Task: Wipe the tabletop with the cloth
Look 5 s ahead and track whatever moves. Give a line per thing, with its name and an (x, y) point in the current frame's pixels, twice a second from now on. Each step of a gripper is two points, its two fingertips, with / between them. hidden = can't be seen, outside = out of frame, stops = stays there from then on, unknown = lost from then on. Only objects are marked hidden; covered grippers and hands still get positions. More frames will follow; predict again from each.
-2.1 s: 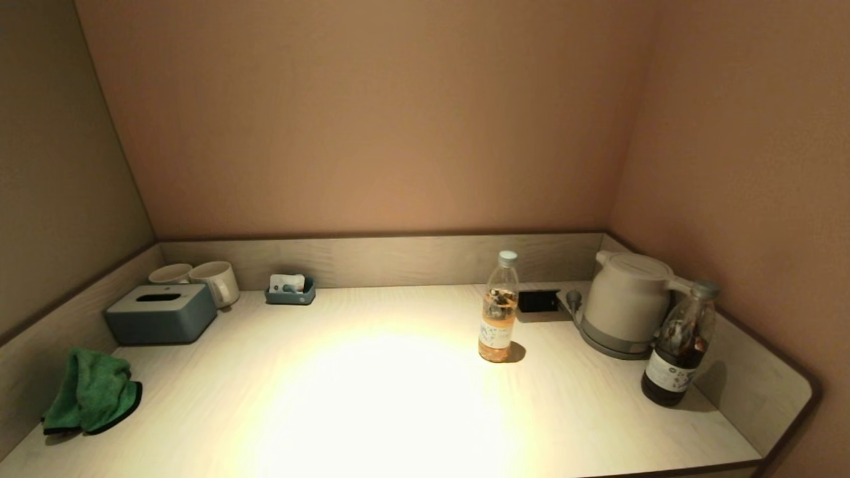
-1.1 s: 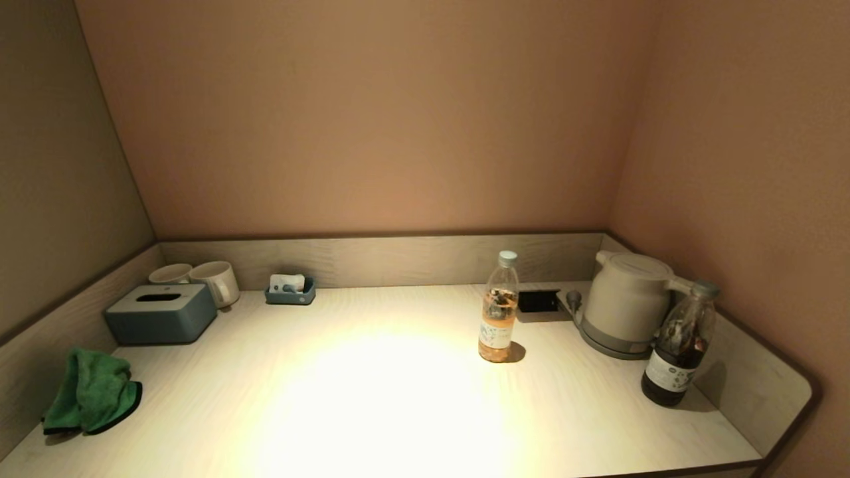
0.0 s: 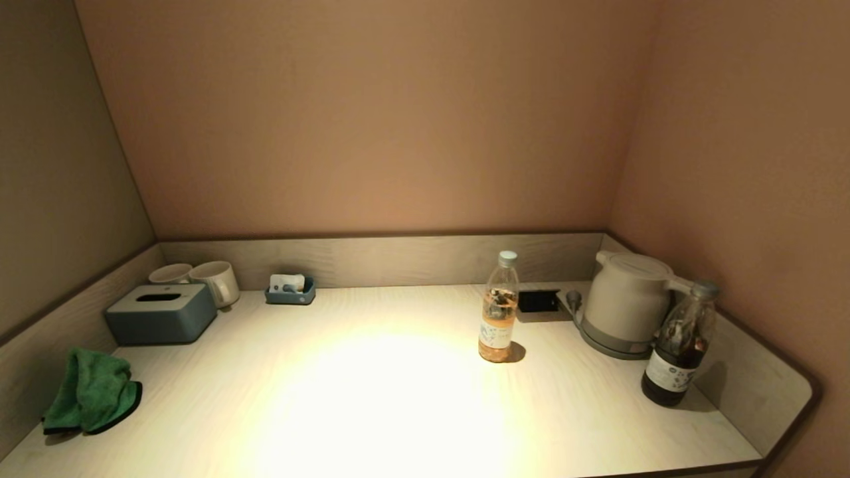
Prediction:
robot's left gripper: outside (61, 335)/(64, 333) (84, 347)/(87, 346) (84, 354)/(87, 353) (108, 354)/(110, 353) (105, 353)/(122, 347) (90, 342)/(140, 325) (98, 350)/(157, 329) (100, 358)/(162, 335) (116, 355)/(149, 342) (129, 348)/(134, 347)

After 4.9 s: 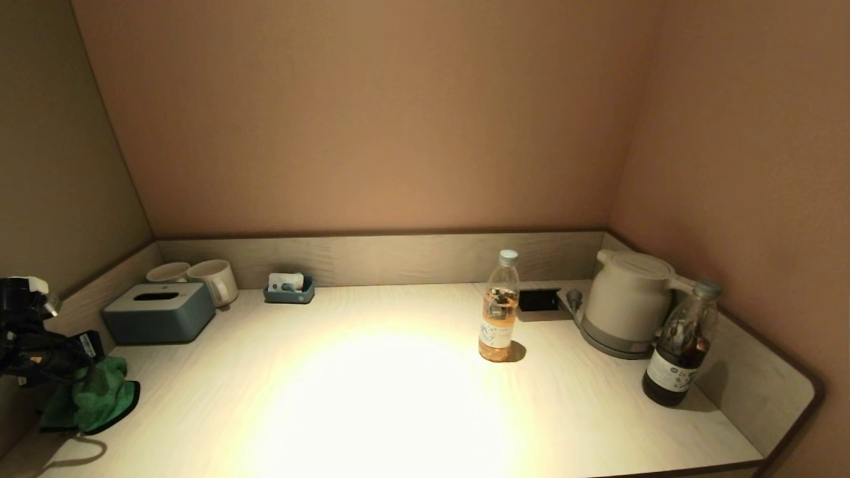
green cloth: (92, 392) (93, 387) (144, 362) (282, 326) (317, 351) (352, 376) (371, 400) (374, 413) (375, 416) (376, 417) (360, 415)
robot's left gripper: (130, 348)/(134, 347) (129, 338)/(134, 336) (191, 302)/(196, 300) (313, 266)/(317, 265) (357, 285)/(361, 284) (403, 321)/(407, 320) (409, 348)/(413, 349) (416, 373)/(420, 374) (417, 386)/(421, 387) (415, 391)/(419, 392) (399, 391)/(403, 392)

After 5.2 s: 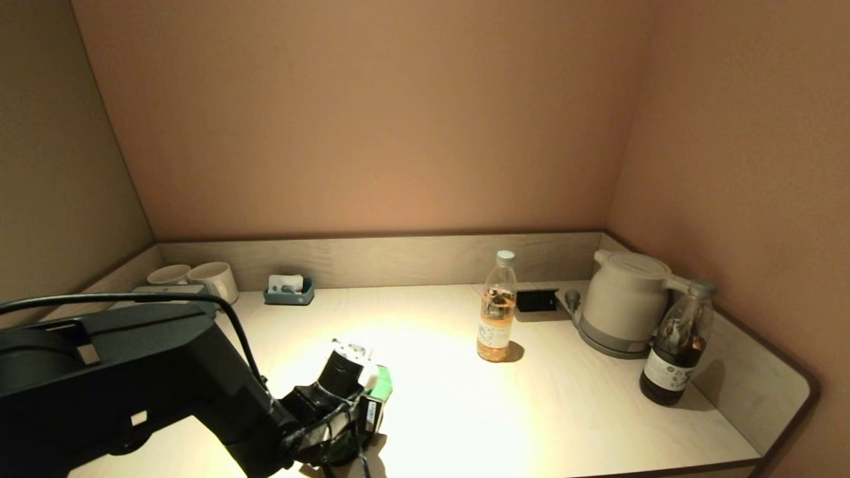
green cloth: (348, 414) (308, 393) (345, 403) (388, 416) (406, 431) (355, 428) (315, 402) (327, 374) (392, 384) (407, 414) (360, 414)
robot's left gripper: (382, 386)/(386, 387) (347, 354)/(351, 355) (392, 352)/(396, 353) (456, 392)/(460, 394) (458, 415)/(462, 417) (387, 436)/(391, 438) (351, 377)/(356, 378) (382, 336)/(385, 336) (442, 355)/(446, 357) (456, 401)/(460, 404) (383, 395)/(387, 397)

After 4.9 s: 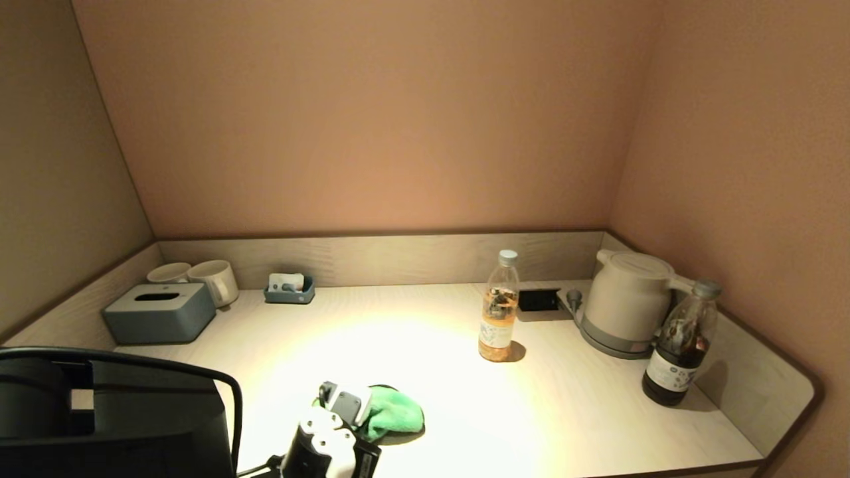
green cloth: (368, 417) (310, 392) (257, 371) (219, 355) (165, 332) (72, 326) (18, 325) (23, 331) (40, 341) (54, 355) (67, 370)
robot's left gripper: (394, 400)/(398, 402) (322, 363)/(327, 363) (278, 343)/(282, 343) (247, 319)/(252, 318) (209, 270)/(215, 269) (88, 260)/(95, 259) (19, 268)/(27, 267) (43, 278)/(50, 277) (69, 290)/(75, 289) (85, 303)/(91, 302) (66, 310)/(114, 301)

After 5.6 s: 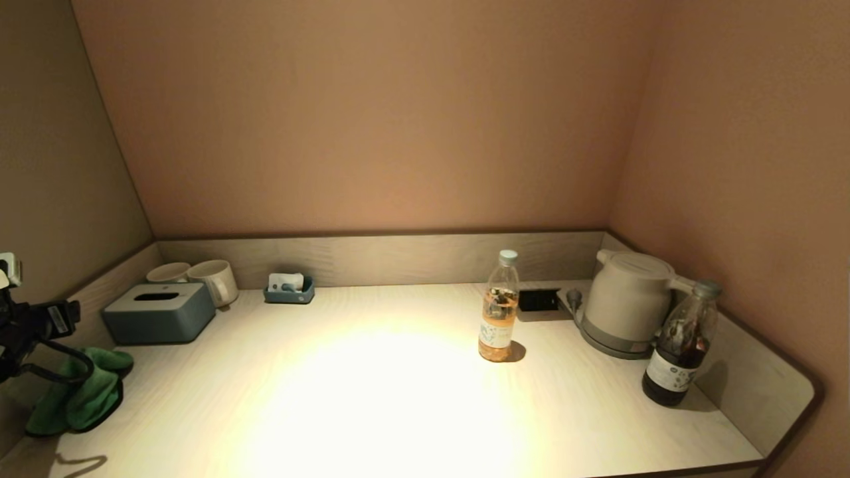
robot's left gripper: (51, 302)/(122, 289) (64, 283)/(142, 270) (71, 257)/(151, 247) (94, 216)/(101, 216) (26, 231)/(30, 231) outside outside outside outside outside outside

